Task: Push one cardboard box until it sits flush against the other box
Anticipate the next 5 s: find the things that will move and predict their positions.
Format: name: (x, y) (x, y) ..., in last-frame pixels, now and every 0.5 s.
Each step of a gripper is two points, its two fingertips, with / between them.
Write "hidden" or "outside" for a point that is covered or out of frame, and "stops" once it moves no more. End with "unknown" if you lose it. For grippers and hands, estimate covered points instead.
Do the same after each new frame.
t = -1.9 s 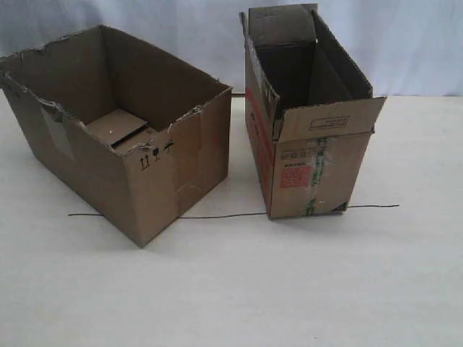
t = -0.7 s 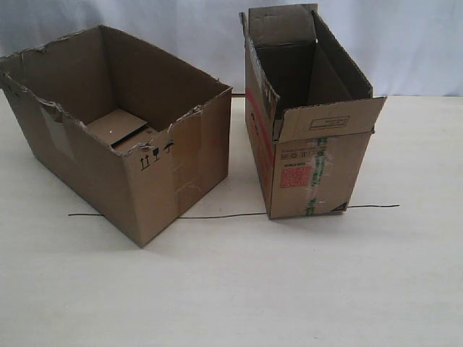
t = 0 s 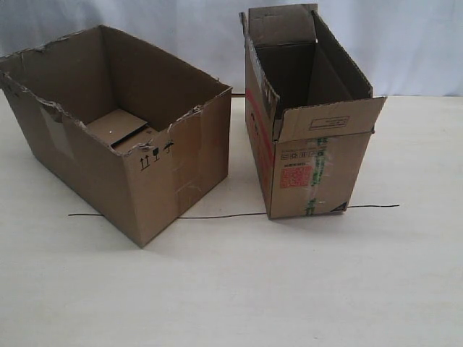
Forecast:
robot's left gripper: outside outside outside outside outside outside outside outside outside (6, 105)/(6, 105) (2, 104)/(2, 104)

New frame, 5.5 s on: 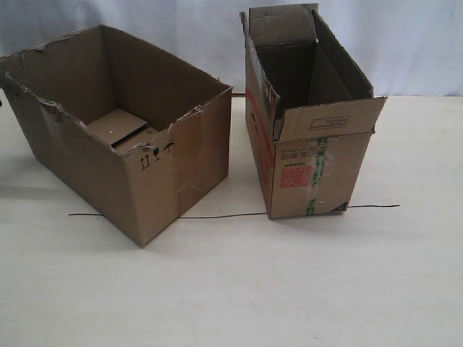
wide open cardboard box: (122, 130) (127, 128) (133, 126) (137, 124) (140, 123) (150, 120) (157, 118) (161, 116) (165, 115) stops
robot's left gripper: outside (29, 98)/(29, 98) (27, 87)/(27, 87) (36, 83)/(36, 83) (41, 80)/(41, 80) (65, 67)/(65, 67) (80, 66)/(80, 66) (90, 71)/(90, 71) (97, 81)/(97, 81) (91, 81)/(91, 81) (71, 65)/(71, 65)

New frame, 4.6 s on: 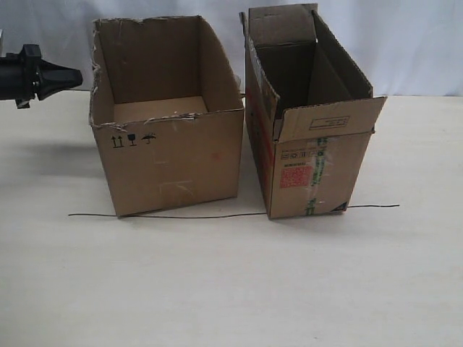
wide open cardboard box: (166, 115) (166, 115) (166, 115) (166, 115) (167, 114) (173, 113) (178, 112) stops
robot's left gripper: (84, 80)/(84, 80) (71, 57)/(71, 57) (75, 41)/(75, 41) (82, 30)/(82, 30) (95, 33)/(95, 33) (112, 51)/(112, 51) (121, 64)/(121, 64) (119, 75)/(119, 75) (117, 77)/(117, 77) (95, 65)/(95, 65) (131, 42)/(131, 42)

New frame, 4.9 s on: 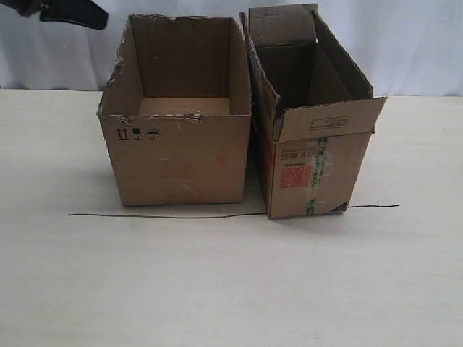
wide open cardboard box: (179, 112) (179, 112) (179, 112) (180, 114) (182, 116) (184, 124) (184, 125) (183, 125) (183, 125) (198, 123) (207, 121)
narrow cardboard box with red label: (307, 115) (307, 115) (307, 115) (307, 115) (307, 115) (310, 115) (309, 115) (309, 115) (308, 115) (323, 114) (333, 114)
robot's left gripper: (112, 26)/(112, 26) (157, 61)/(157, 61) (195, 121)/(195, 121) (203, 127)/(203, 127) (210, 125)/(210, 125) (223, 131)/(223, 131) (212, 100)/(212, 100) (84, 15)/(84, 15) (91, 54)/(91, 54) (140, 78)/(140, 78) (115, 58)/(115, 58)

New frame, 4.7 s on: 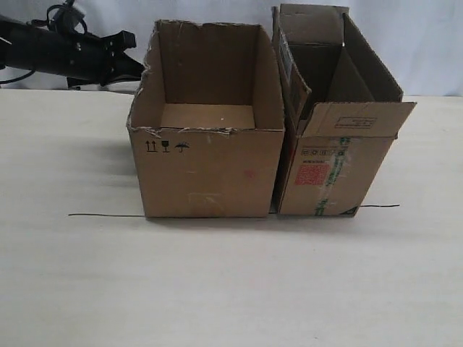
robot's left gripper: (148, 74)/(148, 74) (88, 38)/(88, 38) (10, 30)/(10, 30) outside outside outside outside outside stops

